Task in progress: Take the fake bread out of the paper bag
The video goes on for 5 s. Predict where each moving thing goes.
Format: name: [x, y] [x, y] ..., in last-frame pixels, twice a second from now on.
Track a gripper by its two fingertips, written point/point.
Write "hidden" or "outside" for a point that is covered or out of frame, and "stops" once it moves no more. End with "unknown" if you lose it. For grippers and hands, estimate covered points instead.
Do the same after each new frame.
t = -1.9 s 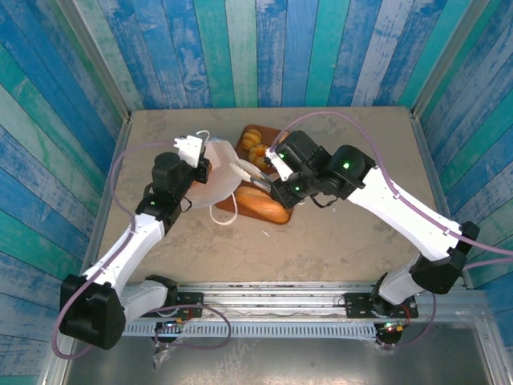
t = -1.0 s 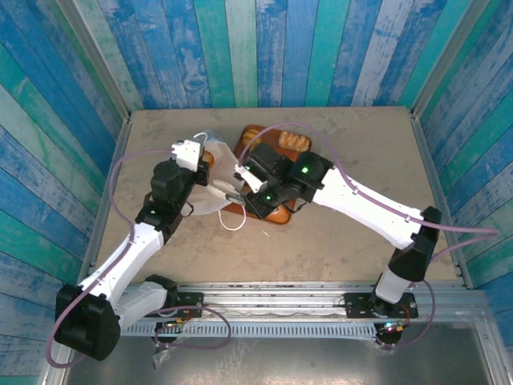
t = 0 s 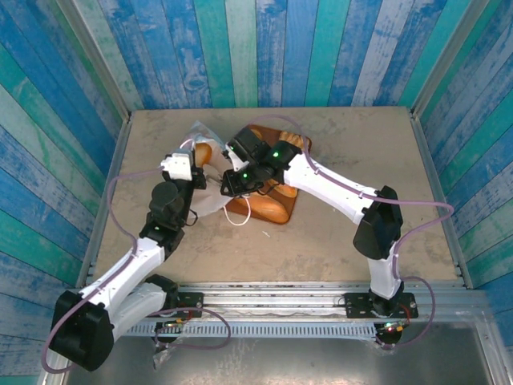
white paper bag: [203, 171] [201, 169] [198, 169] [197, 169] [194, 169] [192, 168] [189, 166] [186, 165] [184, 163] [180, 162] [173, 160]
large oval bread loaf: [197, 161] [190, 160] [178, 162] [176, 162] [174, 163] [175, 162] [176, 162] [186, 162] [200, 163] [206, 159] [215, 149]
metal tongs with white tips: [222, 181] [216, 176] [208, 173] [204, 173] [199, 173] [202, 173] [204, 173] [212, 174] [226, 177] [237, 176] [252, 172]
robot's left gripper: [193, 151]/[193, 151] [195, 149]/[195, 149] [197, 148]/[197, 148] [198, 148]/[198, 148] [204, 150]/[204, 150] [207, 151]/[207, 151] [199, 148]/[199, 148] [192, 147]/[192, 147] [187, 142]/[187, 142] [177, 141]/[177, 141] [172, 140]/[172, 140]
robot's right gripper: [222, 193]/[232, 191] [222, 188]/[232, 188] [214, 185]/[225, 186] [207, 184]/[218, 185] [204, 185]/[216, 187] [205, 185]/[211, 186] [209, 186]/[215, 186] [217, 185]/[223, 185] [231, 187]/[237, 186] [244, 191]/[250, 189] [260, 185]/[266, 183]

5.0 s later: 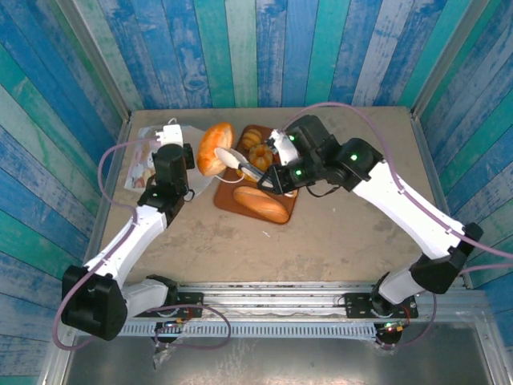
white paper bag: [173, 160] [190, 148] [195, 147] [192, 144] [194, 141] stops
large oval bread loaf: [215, 149] [271, 135] [275, 159] [268, 167] [266, 172] [266, 172] [265, 174] stops
metal tongs with white tips: [252, 172] [301, 161] [301, 174] [294, 177] [291, 177] [290, 173] [288, 169] [287, 169] [303, 162] [331, 165] [349, 172]
robot's left gripper: [172, 140]/[172, 140] [169, 128]/[169, 128] [174, 127]/[174, 127] [169, 125]/[169, 125] [173, 126]/[173, 126] [173, 124]/[173, 124] [173, 123]/[173, 123] [173, 123]/[173, 123] [171, 123]/[174, 122] [166, 121]/[177, 117] [158, 126]/[183, 117]
robot's right gripper: [259, 185]/[266, 183] [306, 176]/[313, 176] [306, 186]/[313, 186] [301, 187]/[308, 187] [297, 185]/[304, 185] [294, 181]/[302, 182] [293, 177]/[304, 178] [293, 176]/[305, 177] [298, 175]/[309, 176] [332, 175]/[341, 176] [348, 188]/[360, 188]

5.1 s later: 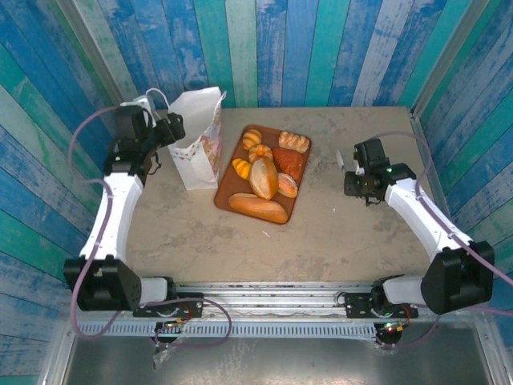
metal tongs with white tips: [351, 172] [345, 176] [344, 181] [345, 185] stops
robot's left gripper: [155, 127]/[181, 118] [144, 137]/[171, 127] [137, 162]/[164, 150] [137, 177]/[162, 163] [132, 185]/[157, 168] [128, 185]/[152, 168] [124, 188]/[148, 170] [126, 196]/[148, 177] [130, 195]/[151, 176] [142, 198]/[163, 181] [150, 197]/[173, 186]
robot's right gripper: [348, 186]/[360, 186] [342, 186]/[354, 187] [339, 195]/[351, 196] [340, 204]/[353, 205] [341, 205]/[354, 206] [343, 207]/[356, 207] [344, 205]/[356, 206] [343, 202]/[356, 204] [341, 201]/[359, 203] [353, 184]/[383, 189] [371, 188]/[402, 198]

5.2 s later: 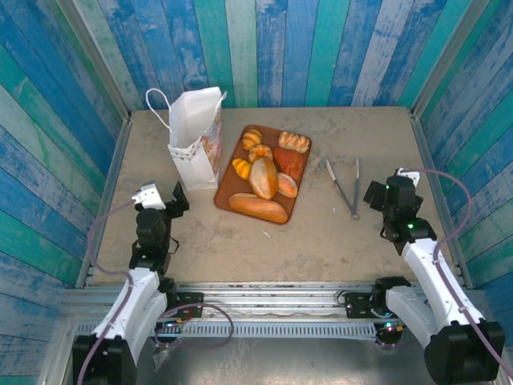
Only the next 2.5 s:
white paper bag: [196, 139] [196, 139] [199, 132] [201, 129] stops
robot's left gripper: [152, 191]/[178, 183] [157, 185]/[185, 183] [162, 180]/[188, 179] [160, 172]/[186, 169] stops
robot's right gripper: [376, 185]/[406, 196] [373, 186]/[404, 194] [369, 180]/[400, 187] [357, 178]/[386, 180] [347, 175]/[375, 172] [344, 175]/[371, 171]

